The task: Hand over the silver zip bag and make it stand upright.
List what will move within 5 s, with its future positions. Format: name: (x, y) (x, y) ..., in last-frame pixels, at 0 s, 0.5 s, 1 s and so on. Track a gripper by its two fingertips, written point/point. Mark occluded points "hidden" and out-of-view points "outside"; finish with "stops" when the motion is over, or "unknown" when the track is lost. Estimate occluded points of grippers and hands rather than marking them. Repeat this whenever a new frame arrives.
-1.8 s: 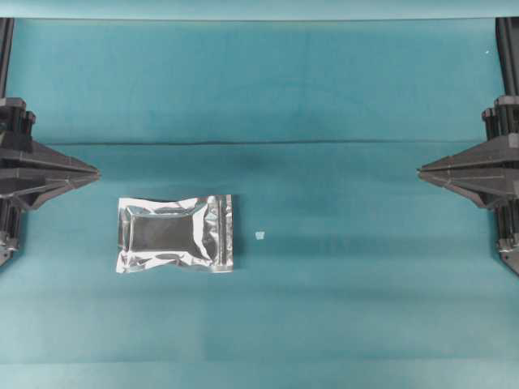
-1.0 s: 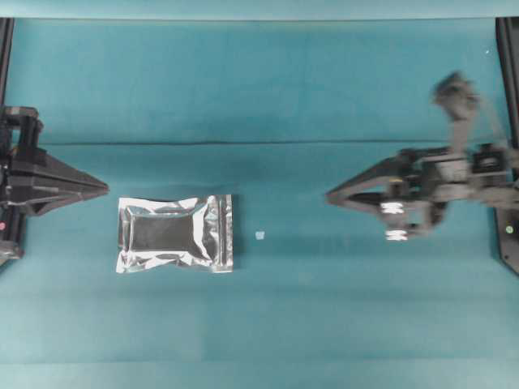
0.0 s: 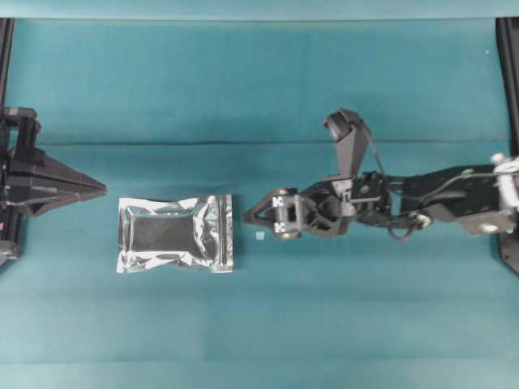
silver zip bag: (175, 233) (175, 233) (175, 233) (175, 233) (175, 233) (173, 233) (175, 236) (183, 246) (226, 234) (253, 226) (262, 222)
robot's left gripper: (108, 188)/(108, 188) (109, 189)/(109, 189) (109, 186)/(109, 186) (109, 186)/(109, 186) (109, 187)/(109, 187) (109, 187)/(109, 187) (109, 187)/(109, 187) (109, 188)/(109, 188) (104, 189)/(104, 189) (97, 188)/(97, 188) (97, 192)/(97, 192)
robot's right gripper: (243, 213)/(272, 210) (234, 224)/(262, 226) (213, 223)/(242, 226) (196, 227)/(227, 229) (193, 225)/(224, 227) (206, 225)/(218, 226) (214, 228)/(217, 228) (204, 225)/(208, 222) (223, 222)/(226, 217) (252, 208)/(253, 202) (253, 201)/(253, 195)

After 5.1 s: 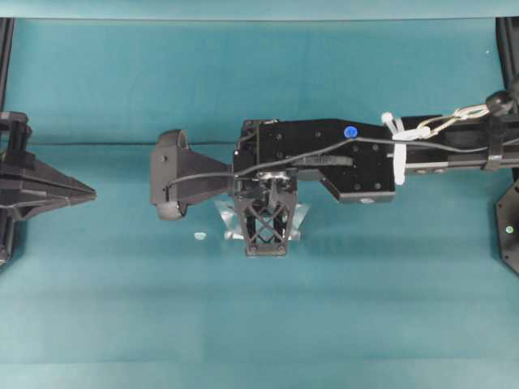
silver zip bag: (263, 221) (261, 220) (260, 219) (260, 217) (260, 215) (260, 214) stops
robot's left gripper: (97, 192)/(97, 192) (98, 193)/(98, 193) (105, 192)/(104, 197) (133, 182)/(126, 233) (160, 189)/(160, 234) (210, 193)/(213, 238) (239, 190)/(244, 235) (253, 192)/(258, 236) (258, 196)/(264, 238) (261, 196)/(267, 236) (266, 205)/(268, 224)

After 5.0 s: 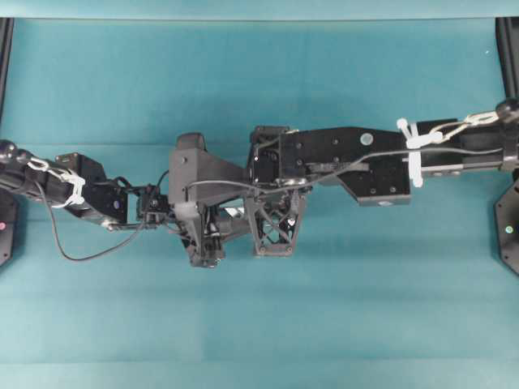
robot's left gripper: (266, 205)/(269, 224) (262, 209)/(265, 224) (261, 209)/(263, 224) (261, 210)/(262, 224) (261, 210)/(263, 224) (261, 211)/(263, 225) stops
robot's right gripper: (259, 208)/(259, 202) (257, 206)/(257, 201) (256, 237)/(256, 183) (256, 233)/(257, 177) (303, 216)/(314, 158) (350, 226)/(363, 169) (399, 223)/(406, 165) (410, 224)/(416, 167) stops

